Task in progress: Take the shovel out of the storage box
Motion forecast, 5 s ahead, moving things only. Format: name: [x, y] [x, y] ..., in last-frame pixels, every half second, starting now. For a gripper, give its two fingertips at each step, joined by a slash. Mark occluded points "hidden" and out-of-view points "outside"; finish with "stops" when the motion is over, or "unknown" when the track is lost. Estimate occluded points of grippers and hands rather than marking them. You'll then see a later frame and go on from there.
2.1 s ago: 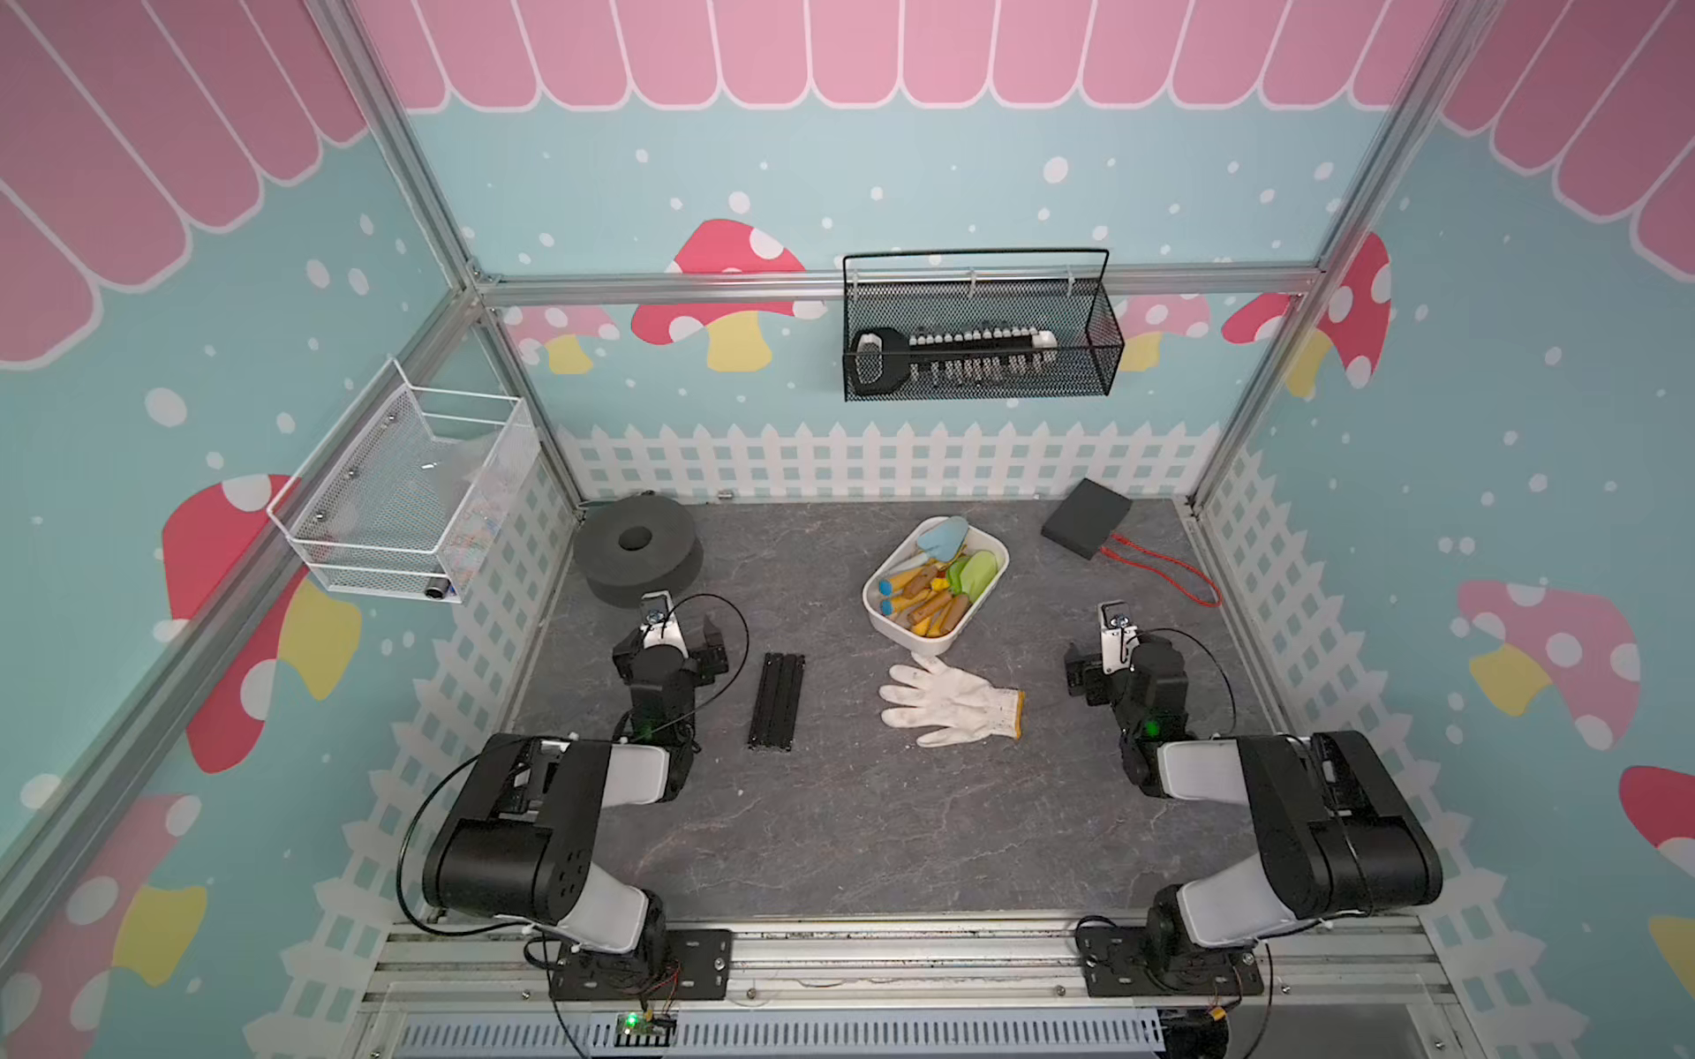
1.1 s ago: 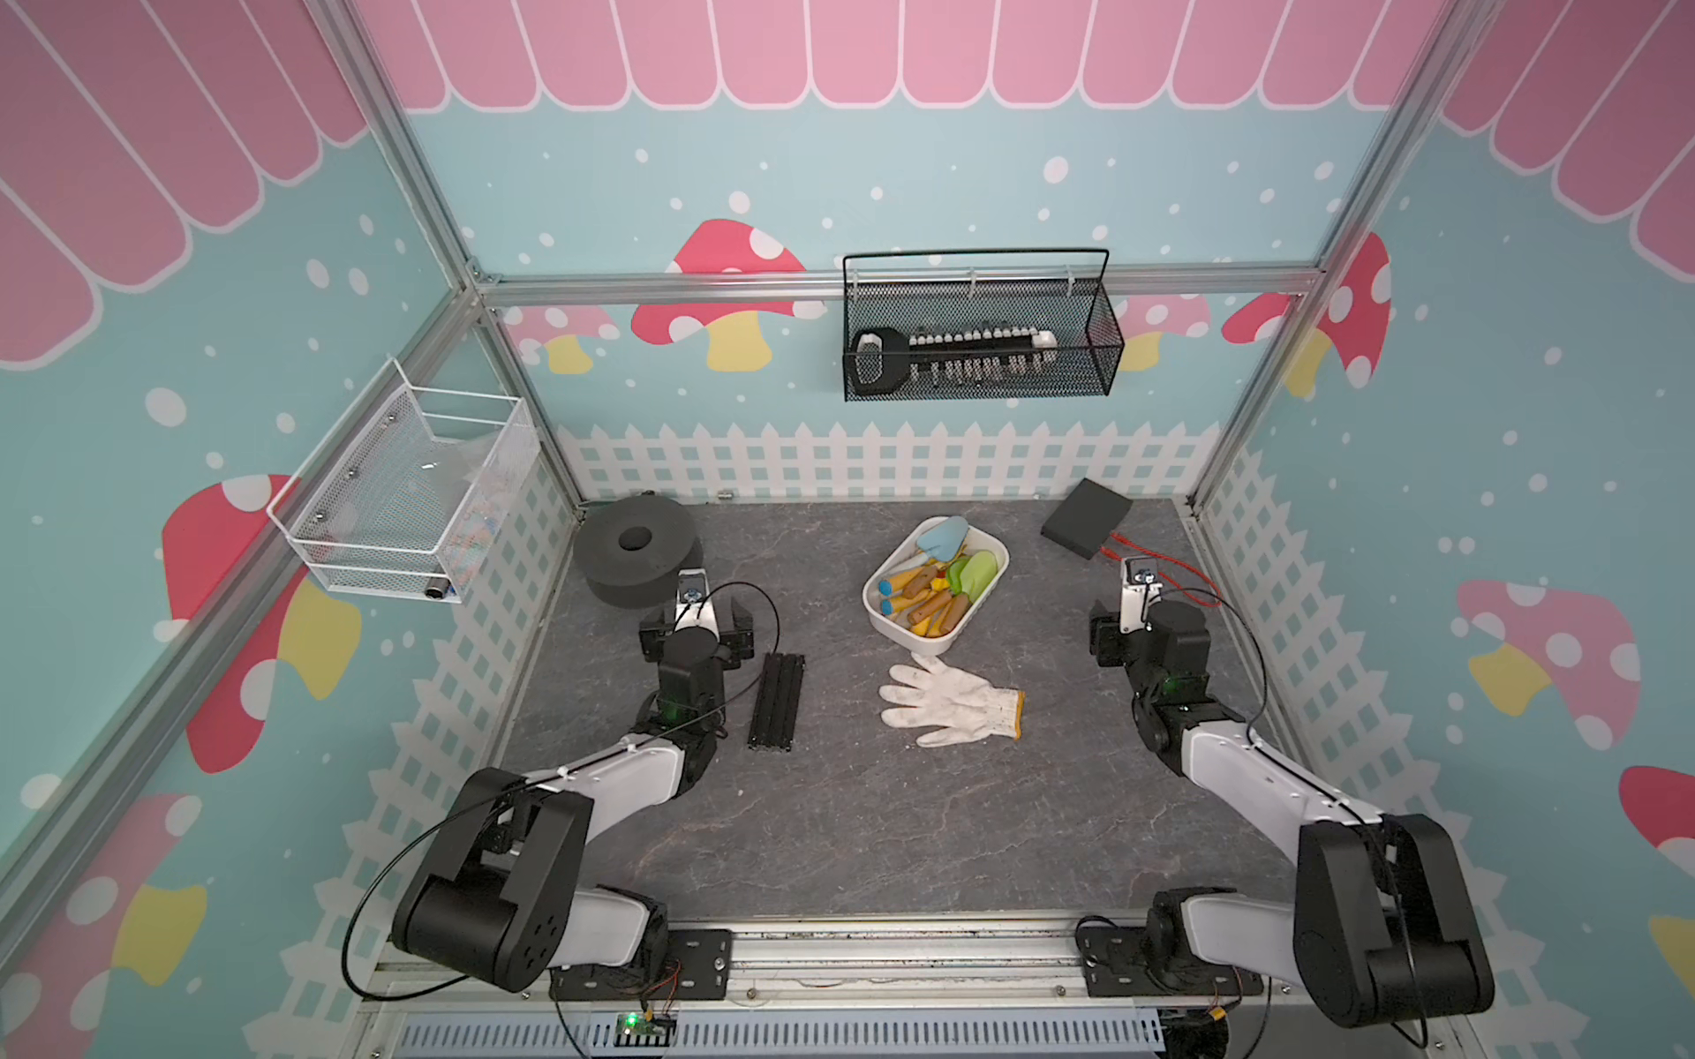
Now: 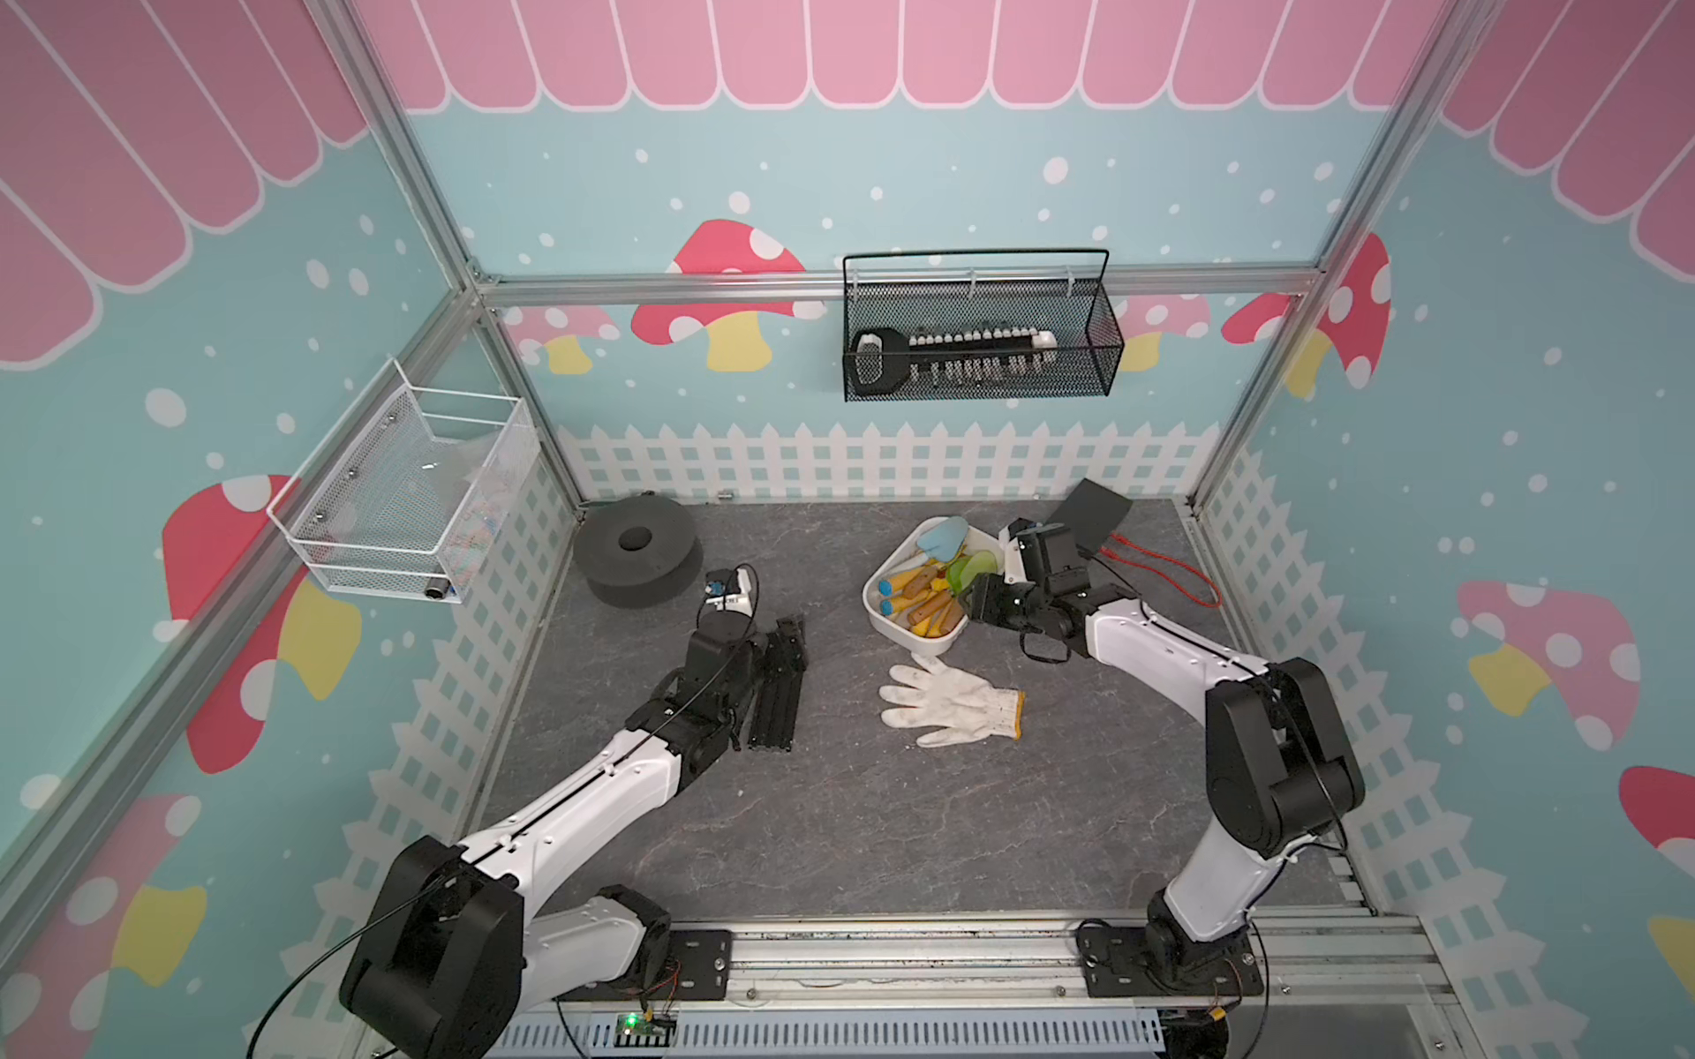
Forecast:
white storage box: [935, 585] [935, 585] [928, 587] [893, 599] [862, 613] stops
yellow shovel with wooden handle: [930, 577] [930, 577] [922, 580] [885, 596] [854, 611] stops
light blue shovel: [924, 551] [924, 551] [914, 554] [866, 572] [833, 587] stops
yellow scoop shovel with blue tip: [916, 572] [916, 572] [909, 575] [874, 591] [843, 605] stops
robot's right gripper: [961, 597]/[989, 603] [956, 614]/[977, 621] [958, 608]/[968, 612] [939, 601]/[944, 602] [905, 619]/[909, 620] [893, 613]/[913, 618] [887, 580]/[911, 578] [824, 604]/[847, 600] [819, 592]/[842, 589] stops

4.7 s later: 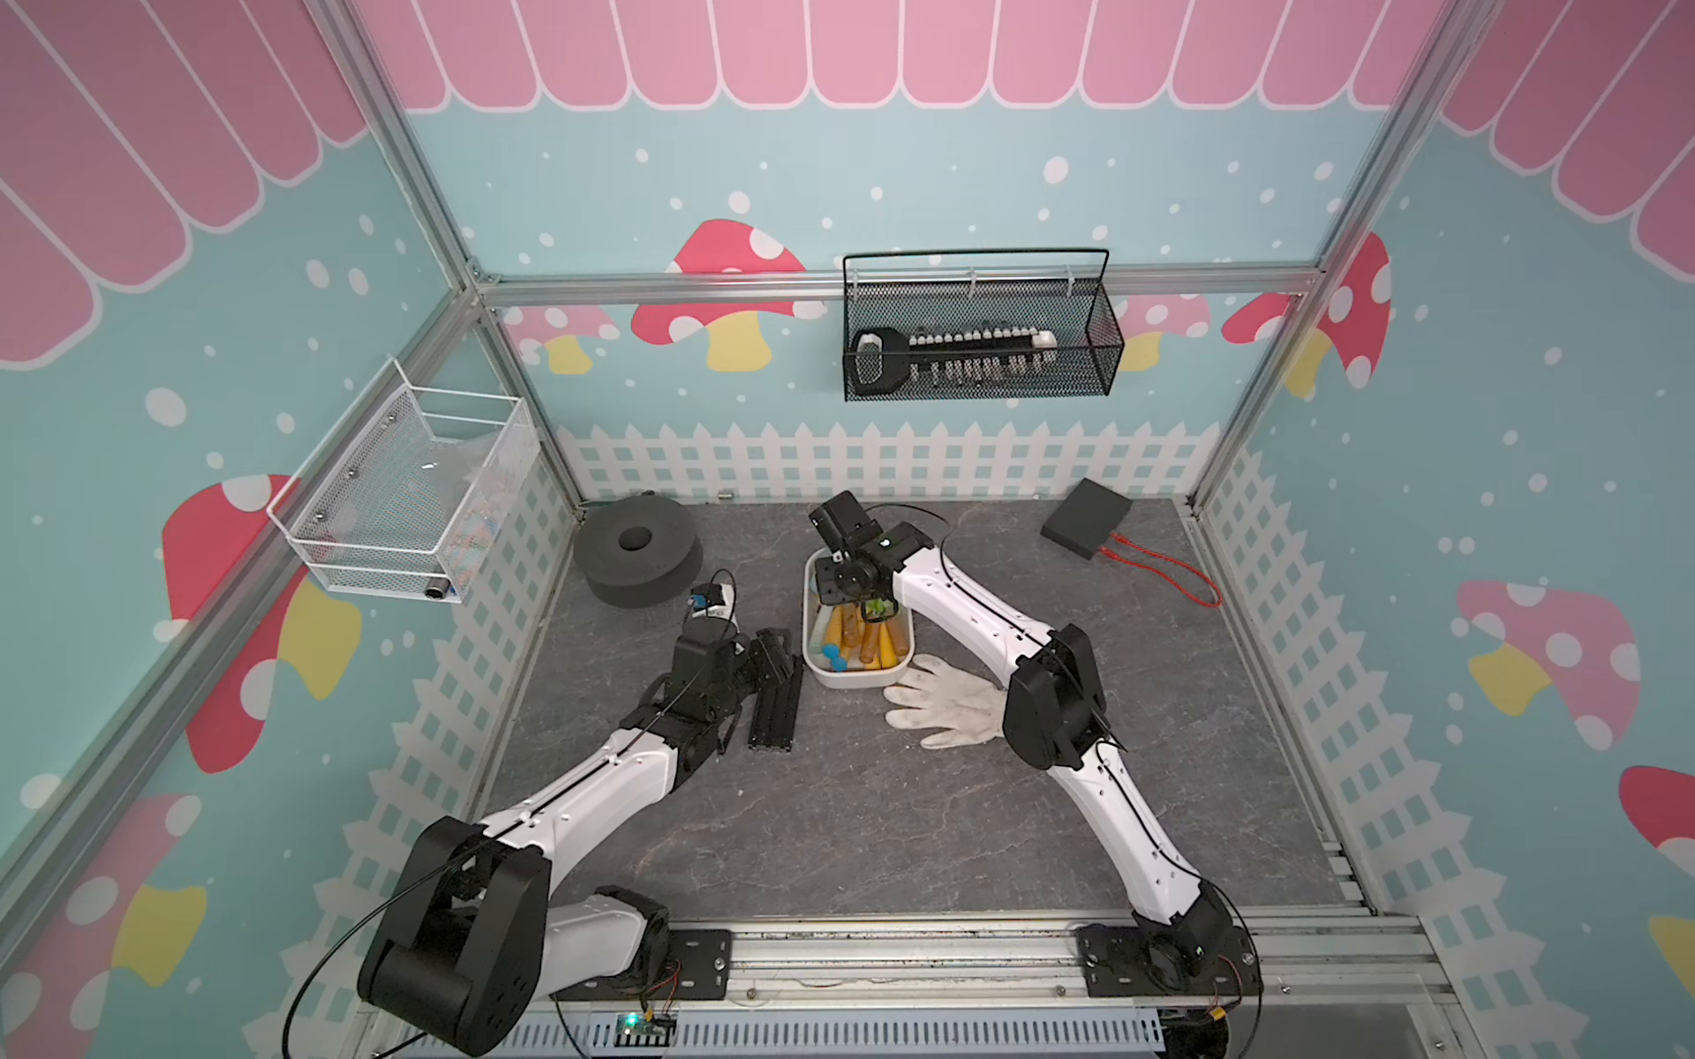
yellow shovel with wooden handle: [850, 614] [850, 614] [850, 614] [850, 614] [850, 614] [850, 614] [850, 614] [852, 610] [853, 596] [882, 578] [916, 563]
robot's left gripper: [755, 645]/[789, 634] [756, 646]/[791, 636] [759, 647]/[794, 637] [759, 648]/[795, 638] [760, 649]/[796, 639] [760, 648]/[796, 638] [760, 648]/[796, 638] [760, 648]/[795, 638] [760, 648]/[797, 639] [774, 649]/[812, 644] [790, 645]/[828, 644]
robot's right gripper: [830, 583]/[852, 580] [831, 586]/[859, 581] [833, 585]/[861, 580] [829, 603]/[860, 596] [838, 622]/[861, 617] [845, 624]/[865, 620] [852, 630]/[866, 627] [863, 621]/[877, 616] [876, 604]/[889, 597] [884, 601]/[898, 595] [937, 610]/[951, 608]

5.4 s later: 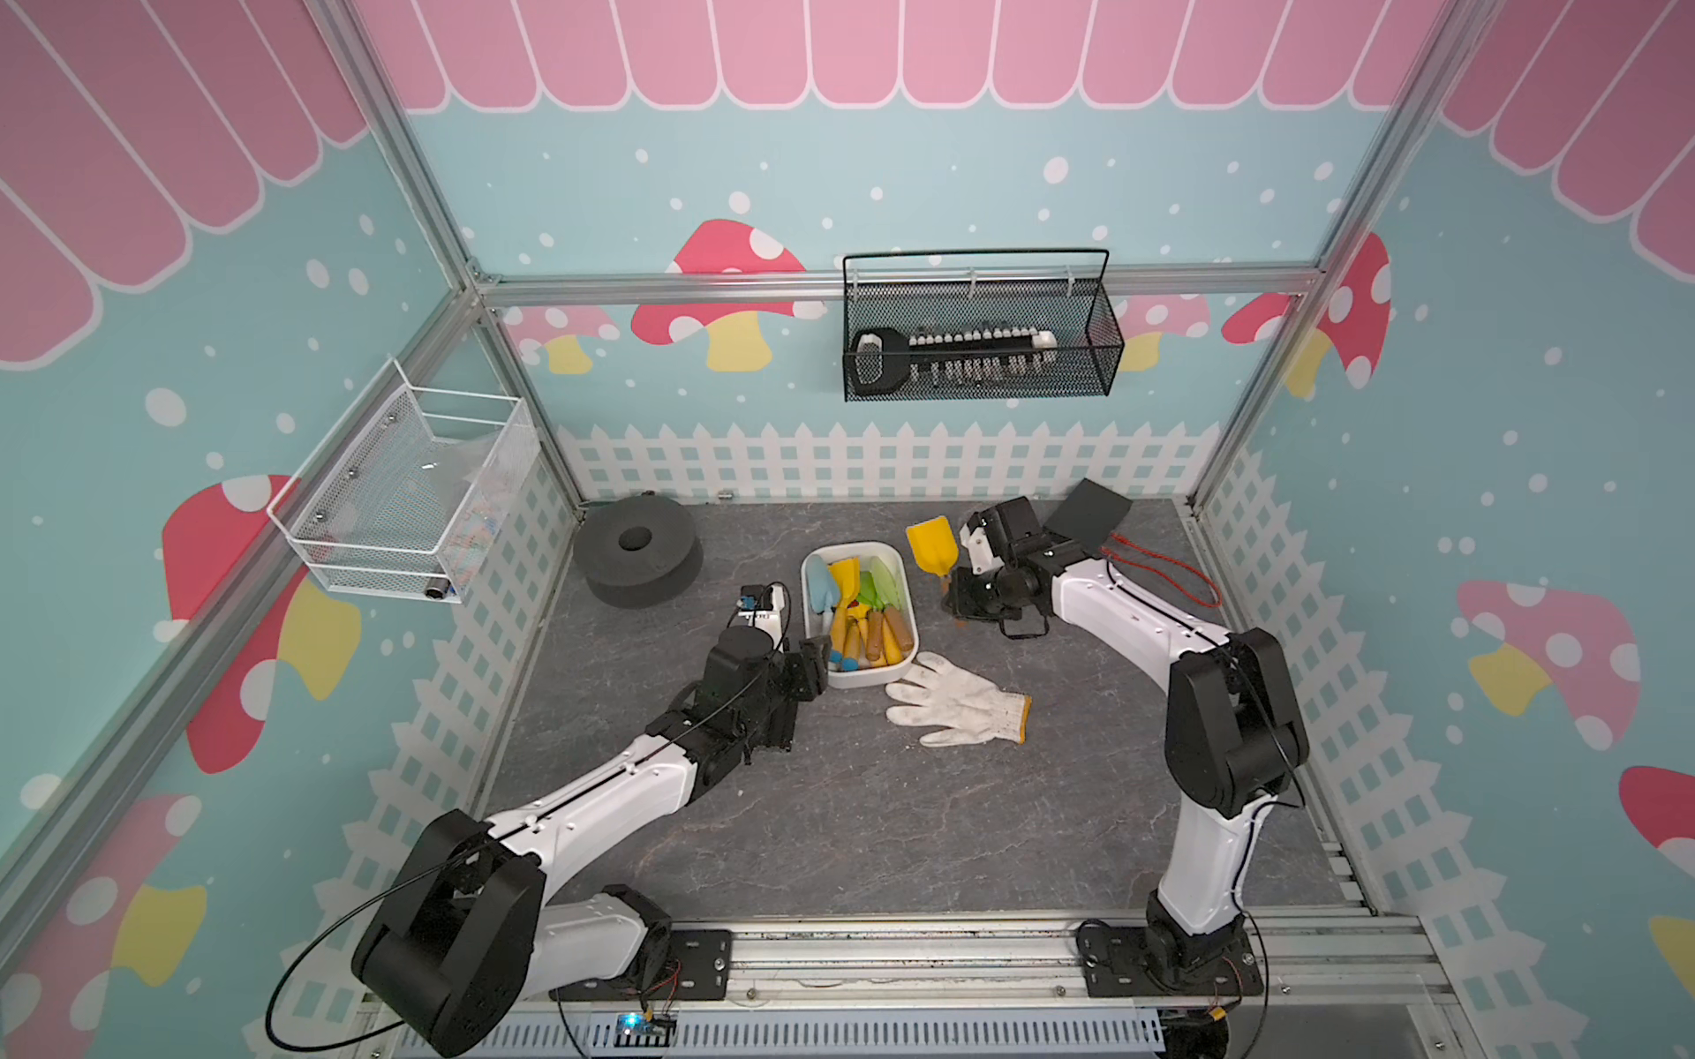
robot's right gripper: [945, 605]/[958, 606] [936, 618]/[948, 621] [932, 614]/[943, 618] [938, 604]/[949, 609] [939, 601]/[965, 609] [949, 600]/[973, 603] [870, 605]/[895, 599] [842, 593]/[864, 588] [827, 582]/[843, 578] stops

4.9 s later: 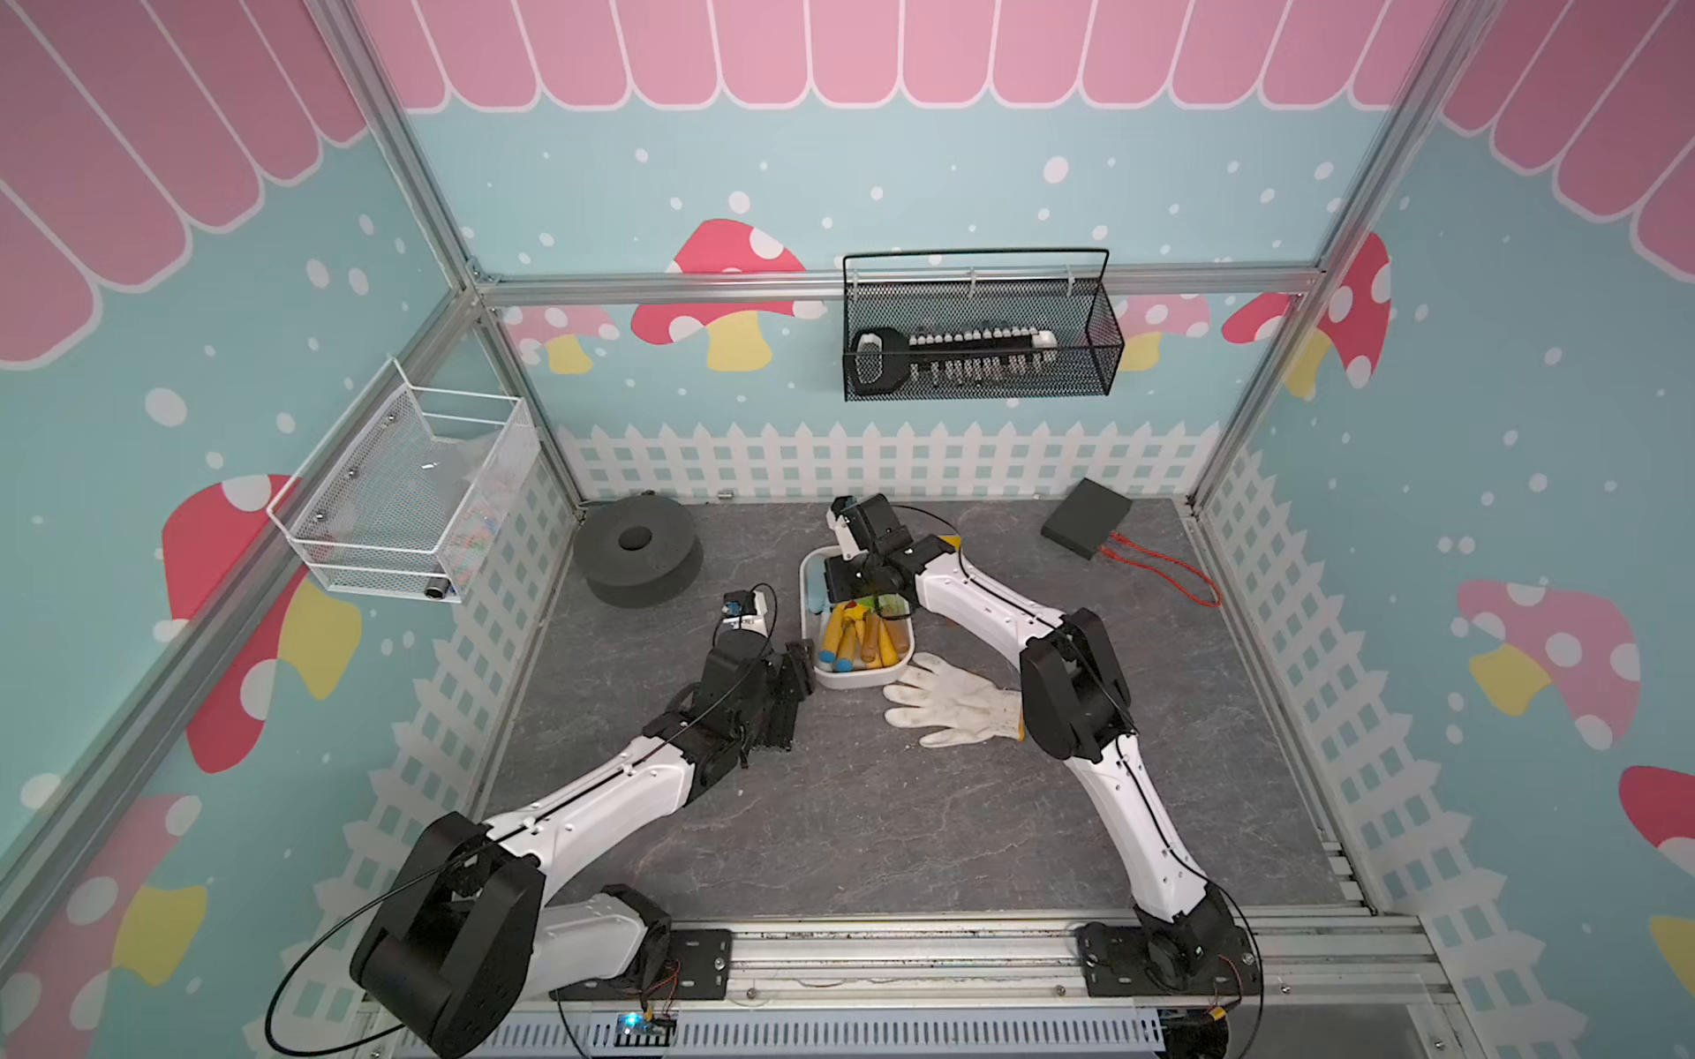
light blue shovel: [818, 601] [821, 598] [847, 585] [913, 598] [957, 587] [974, 578] stops
robot's left gripper: [771, 650]/[812, 644] [771, 650]/[811, 645] [773, 646]/[812, 641] [786, 645]/[824, 642] [796, 638]/[835, 642] [805, 637]/[843, 642] stops
robot's right gripper: [831, 578]/[832, 578] [832, 571]/[834, 570] [861, 553]/[862, 552] [925, 570]/[927, 570] [971, 560]/[973, 560] [992, 552]/[994, 552] [996, 536]/[998, 536] [1000, 539]/[1002, 540] [996, 547]/[997, 547] stops

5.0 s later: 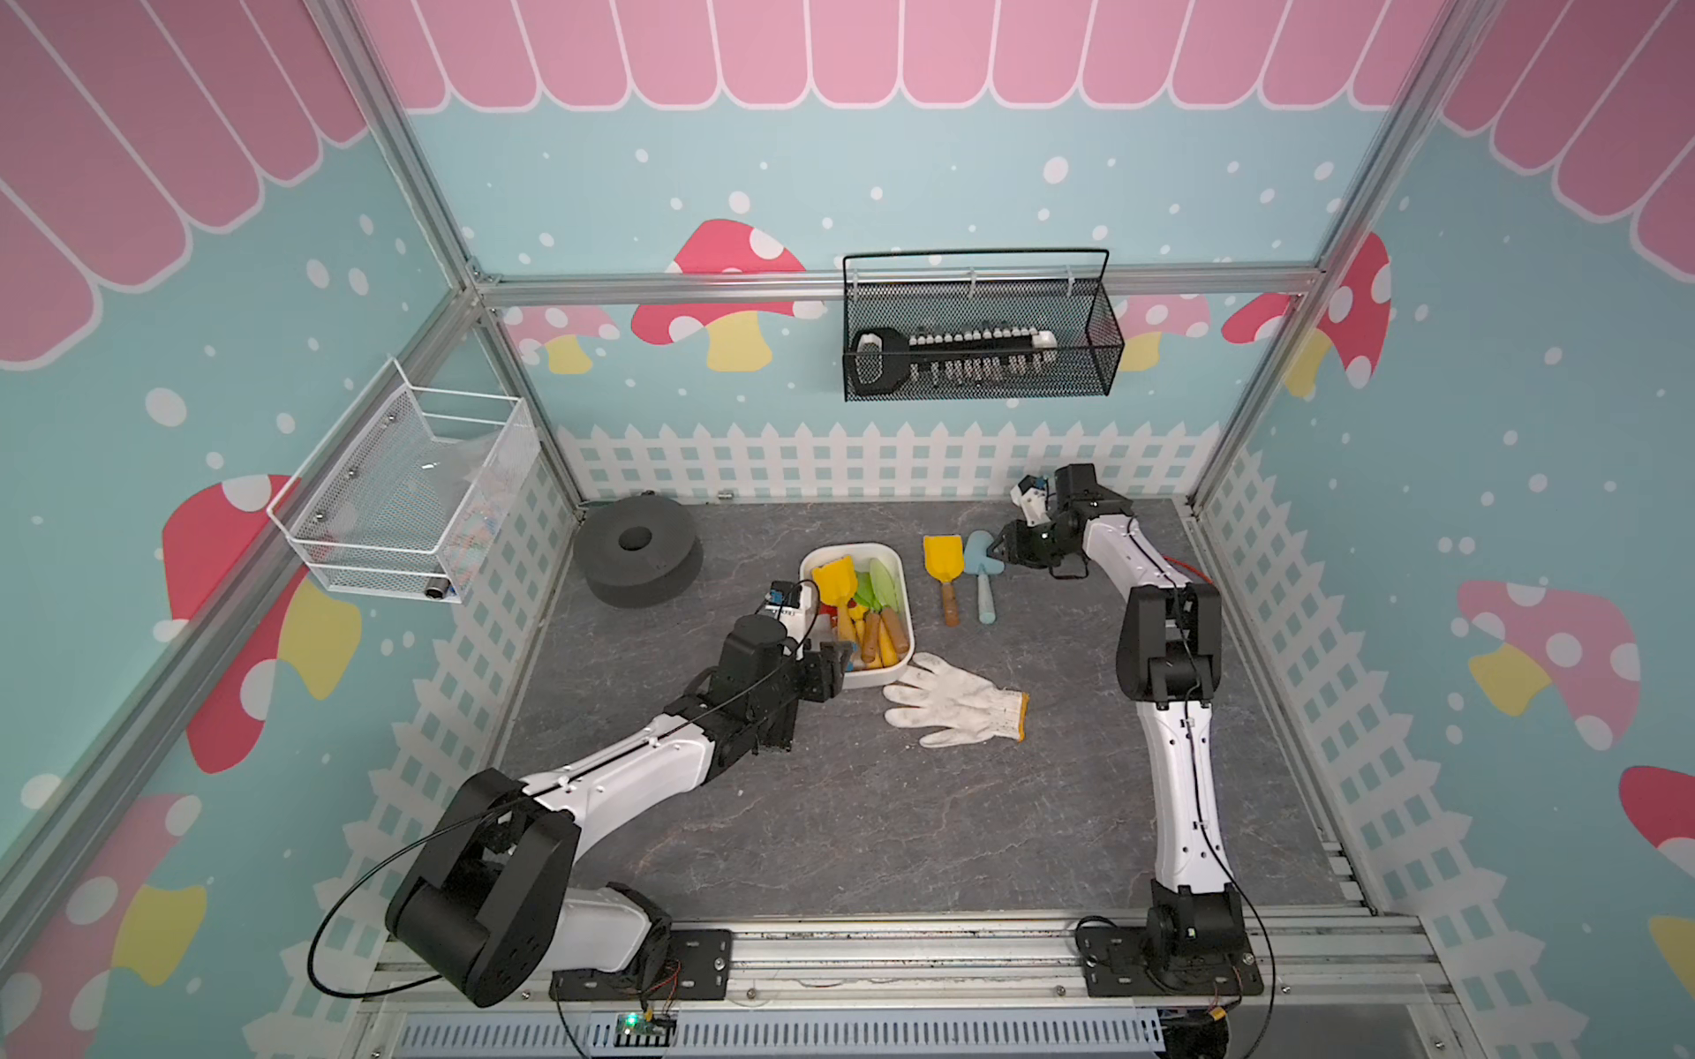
yellow scoop shovel with blue tip: [840, 601] [840, 601] [840, 601] [840, 601] [840, 601] [841, 598] [850, 592] [879, 592] [935, 598] [950, 603] [951, 604]
robot's left gripper: [813, 644]/[850, 649] [801, 642]/[840, 642] [811, 637]/[845, 632] [836, 619]/[867, 613] [836, 637]/[865, 632] [838, 643]/[857, 639] [840, 634]/[855, 632] [864, 666]/[879, 668] [910, 670]/[925, 677] stops
robot's right gripper: [989, 551]/[1005, 554] [989, 547]/[1008, 547] [946, 618]/[970, 614] [940, 634]/[968, 624] [943, 632]/[970, 622] [943, 633]/[970, 623] [945, 642]/[972, 631] [950, 638]/[977, 631] [954, 621]/[978, 621] [961, 606]/[976, 609] [966, 606]/[971, 608]

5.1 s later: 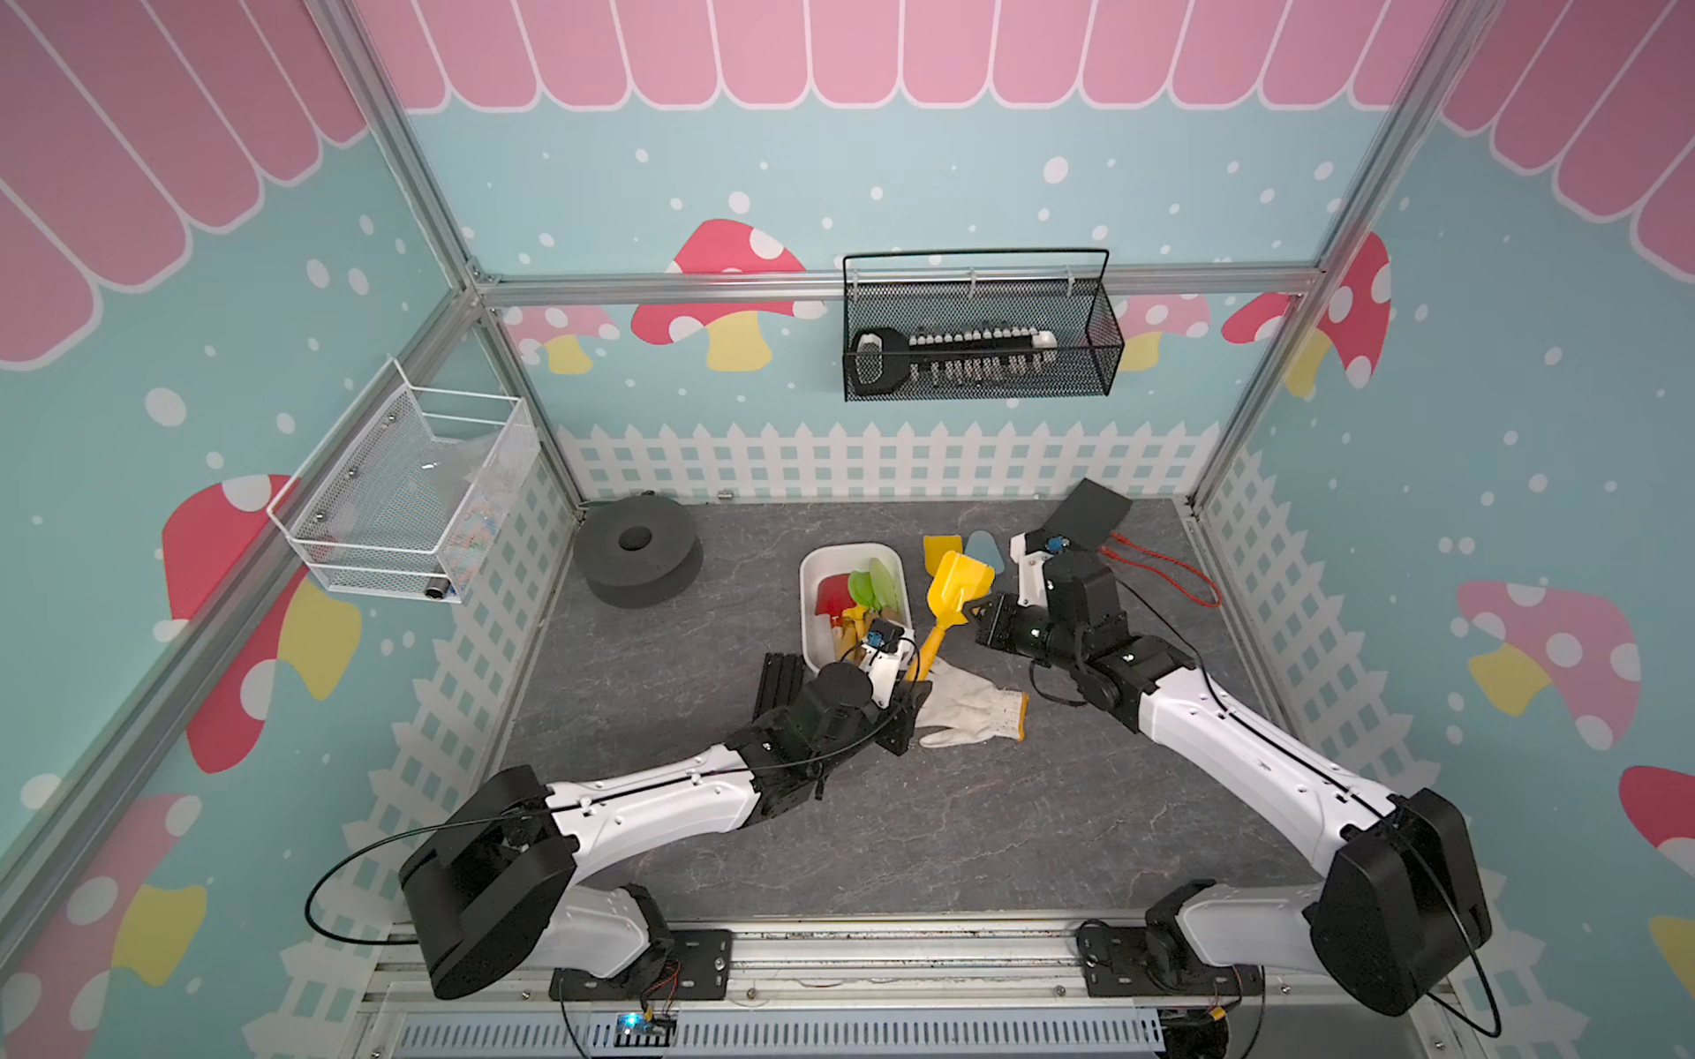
yellow scoop shovel with blue tip: [951, 604] [970, 586] [989, 568] [1009, 563] stops
robot's left gripper: [913, 678]/[931, 687] [893, 668]/[935, 686] [858, 662]/[903, 673] [851, 664]/[895, 672] [855, 665]/[899, 674] [858, 665]/[901, 674] [860, 668]/[903, 677] [861, 669]/[904, 677] [855, 663]/[899, 670] [846, 656]/[889, 661] [831, 634]/[867, 633]
robot's right gripper: [966, 606]/[970, 607] [984, 579]/[986, 579] [1007, 548]/[1009, 548] [1024, 542]/[1025, 542] [1031, 548]/[1033, 548] [1028, 542]/[1030, 543] [1033, 538]/[1037, 538] [1025, 540]/[1038, 542] [1037, 520]/[1062, 524] [1011, 571]/[1034, 574] [975, 639]/[997, 636]

